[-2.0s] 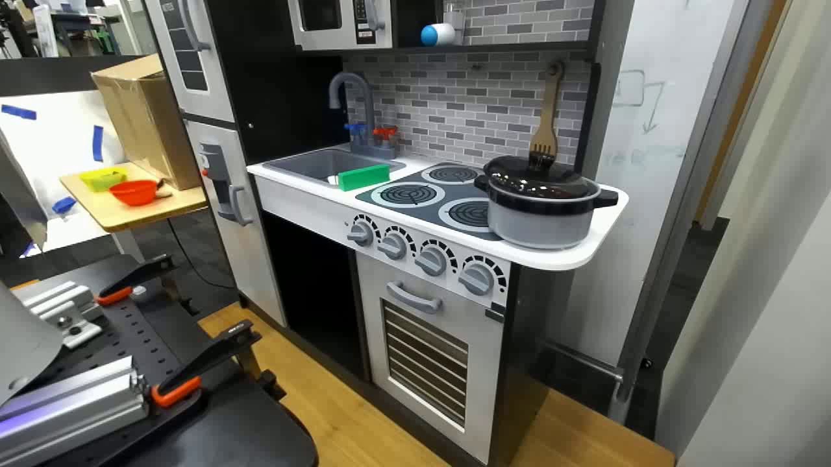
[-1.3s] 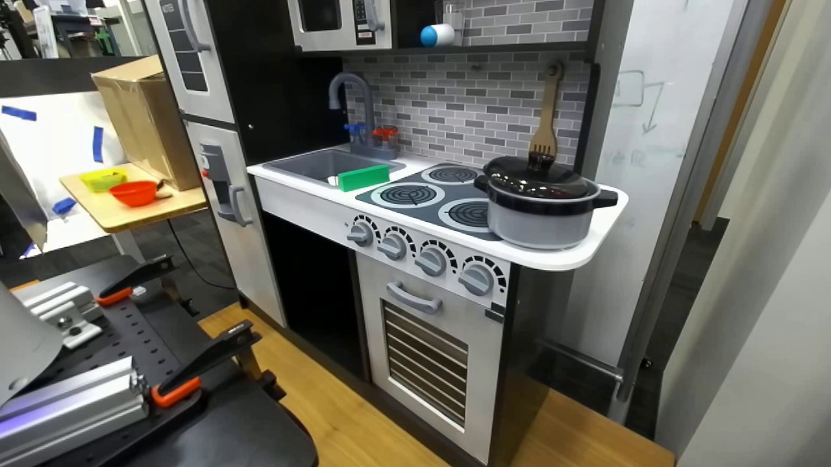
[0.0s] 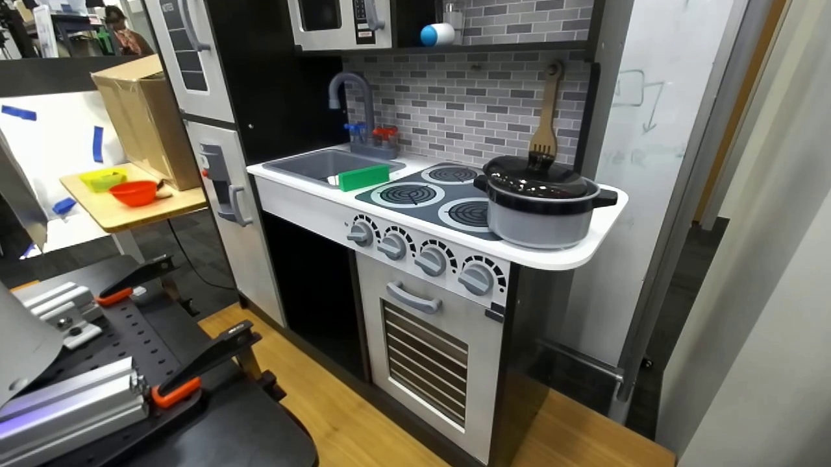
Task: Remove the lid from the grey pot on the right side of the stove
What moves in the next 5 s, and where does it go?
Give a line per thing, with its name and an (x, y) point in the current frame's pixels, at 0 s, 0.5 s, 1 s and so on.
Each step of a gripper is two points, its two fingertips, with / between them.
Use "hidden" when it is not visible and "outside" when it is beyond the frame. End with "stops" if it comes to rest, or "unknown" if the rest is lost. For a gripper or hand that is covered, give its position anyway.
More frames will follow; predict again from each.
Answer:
robot gripper: outside outside outside outside (405, 17)/(448, 26) (434, 18)/(481, 28) (432, 25)/(477, 39) (440, 61)/(485, 76) (460, 92)/(506, 105) (483, 100)/(529, 110) (506, 109)/(553, 115)

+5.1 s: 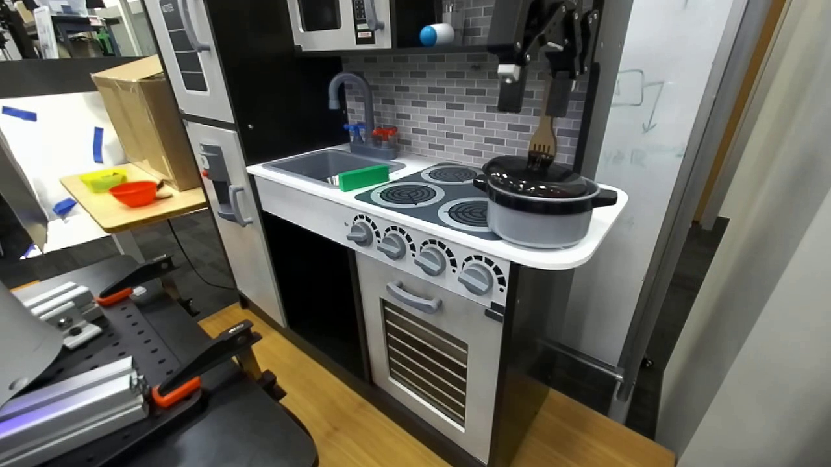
black pot lid: (536, 178) (536, 178) (536, 178) (536, 178) (536, 178) (535, 179) (535, 156) (502, 114) (429, 110) (417, 122) (417, 141)
robot gripper: (509, 110)/(556, 115) (515, 125)/(561, 128) (521, 139)/(565, 141) (520, 151)/(554, 154) (519, 163)/(544, 167) (527, 167)/(538, 171) (528, 146)/(538, 149) (496, 102)/(506, 106) (424, 100)/(433, 104) (413, 113)/(420, 117) (414, 131)/(419, 135)

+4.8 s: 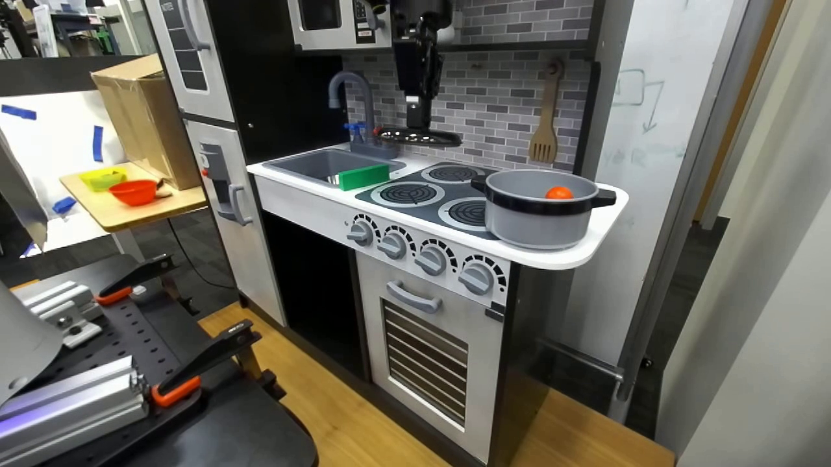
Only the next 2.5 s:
black pot lid: (419, 136) (415, 148) (411, 160) (413, 169) (420, 173) (424, 192)
robot gripper: (415, 126)/(421, 130) (413, 138)/(416, 143) (411, 150)/(412, 156) (415, 159)/(414, 164) (421, 164)/(420, 169) (425, 153)/(422, 165)

